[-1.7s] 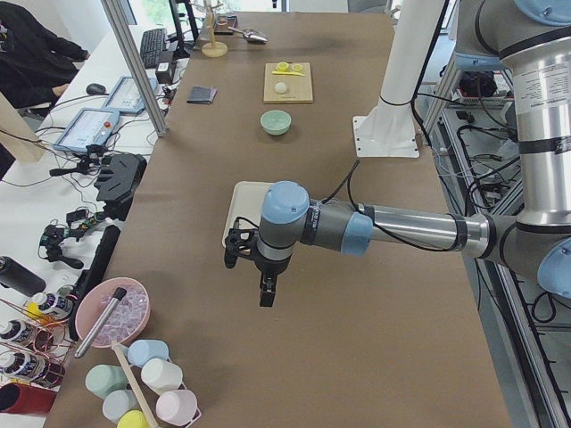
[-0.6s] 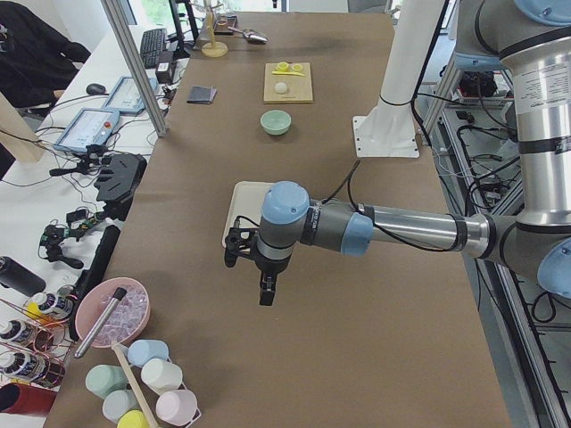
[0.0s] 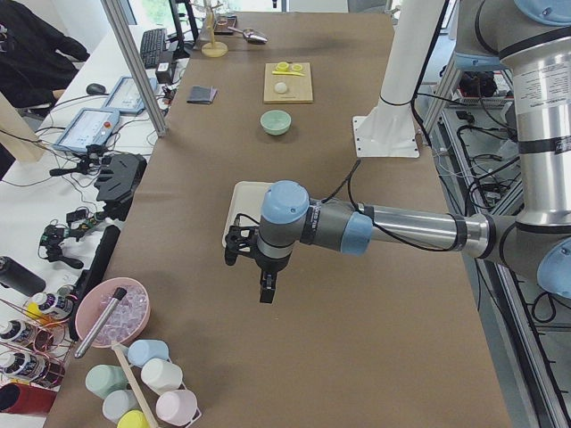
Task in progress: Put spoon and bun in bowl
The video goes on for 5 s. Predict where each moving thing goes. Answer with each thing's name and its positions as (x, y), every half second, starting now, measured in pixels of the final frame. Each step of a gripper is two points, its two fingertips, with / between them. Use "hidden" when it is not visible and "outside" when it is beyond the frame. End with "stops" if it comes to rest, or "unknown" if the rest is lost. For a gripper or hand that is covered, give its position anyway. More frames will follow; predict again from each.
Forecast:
robot's left gripper: (264, 299)/(267, 267) (263, 296)/(266, 265) (256, 280)/(259, 249) (238, 218)/(246, 191) (244, 186)/(249, 159) (244, 176)/(245, 152) (253, 197)/(251, 176) (268, 208)/(266, 190) (270, 216)/(268, 202) (270, 219)/(268, 205) (270, 221)/(268, 207)

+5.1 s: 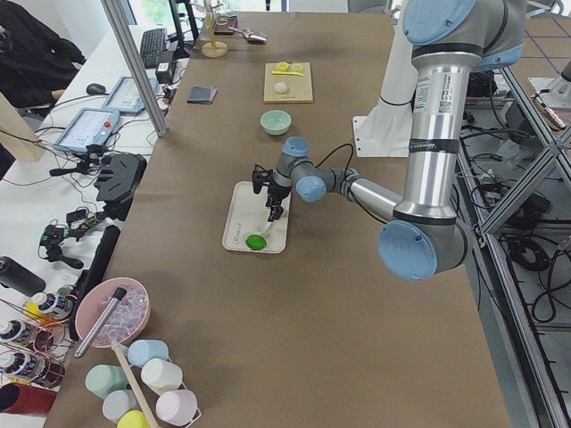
white spoon: (269, 222) (269, 222) (267, 220) (265, 216) (260, 201) (252, 166) (260, 147) (268, 128) (275, 111) (278, 112) (280, 112)
robot's left gripper: (270, 221)/(268, 207) (271, 223)/(269, 209) (274, 223)/(272, 210) (275, 222)/(274, 216) (275, 210)/(274, 206) (260, 159)/(260, 155) (266, 123)/(266, 120) (277, 120)/(277, 117) (285, 115)/(286, 112) (290, 115)/(291, 112) (290, 116)/(291, 113)
robot's right gripper: (269, 13)/(270, 6) (269, 12)/(269, 6) (269, 13)/(269, 6) (269, 13)/(269, 6) (269, 13)/(270, 6) (268, 13)/(269, 7) (268, 25)/(269, 19) (274, 48)/(276, 41) (280, 66)/(281, 57) (280, 75)/(281, 66) (279, 82)/(279, 72)

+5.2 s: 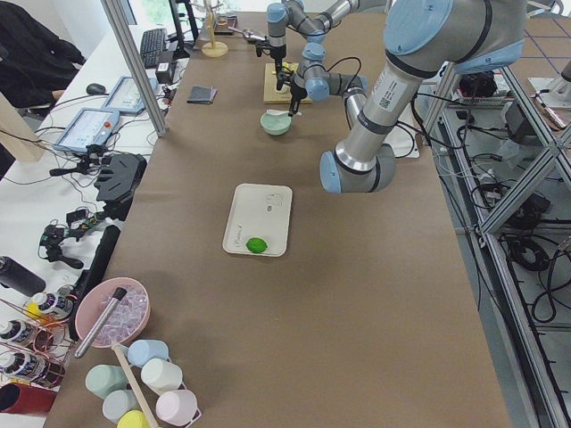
white round bun: (280, 87) hidden hidden hidden hidden hidden (273, 109) hidden hidden hidden (269, 119)
robot's left gripper: (290, 116)/(290, 114) (288, 117)/(289, 113) (284, 119)/(285, 105) (278, 120)/(281, 105) (251, 148)/(261, 134) (223, 177)/(237, 162) (215, 187)/(230, 171) (216, 195)/(232, 179) (220, 217)/(235, 199) (224, 256)/(239, 234) (236, 290)/(247, 259)
robot's right gripper: (279, 85)/(279, 75) (278, 92)/(278, 82) (280, 93)/(281, 85) (279, 88)/(279, 85) (269, 86)/(269, 85) (266, 100)/(266, 99) (272, 112)/(272, 110) (269, 112)/(272, 104) (270, 84)/(272, 73) (269, 37)/(268, 26) (283, 6)/outside

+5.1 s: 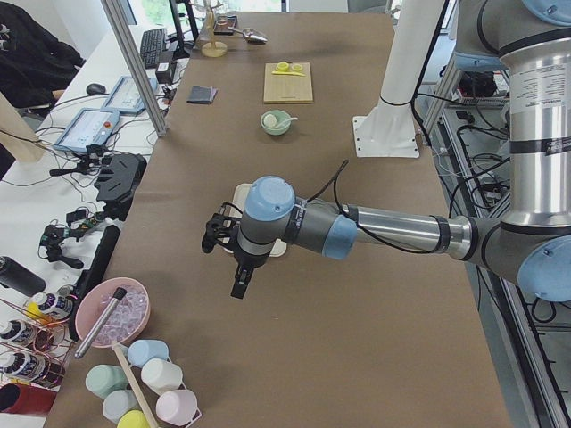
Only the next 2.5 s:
robot's left gripper: (238, 293)/(248, 262) (247, 308)/(255, 275) (247, 306)/(253, 273) (245, 300)/(249, 267) stops

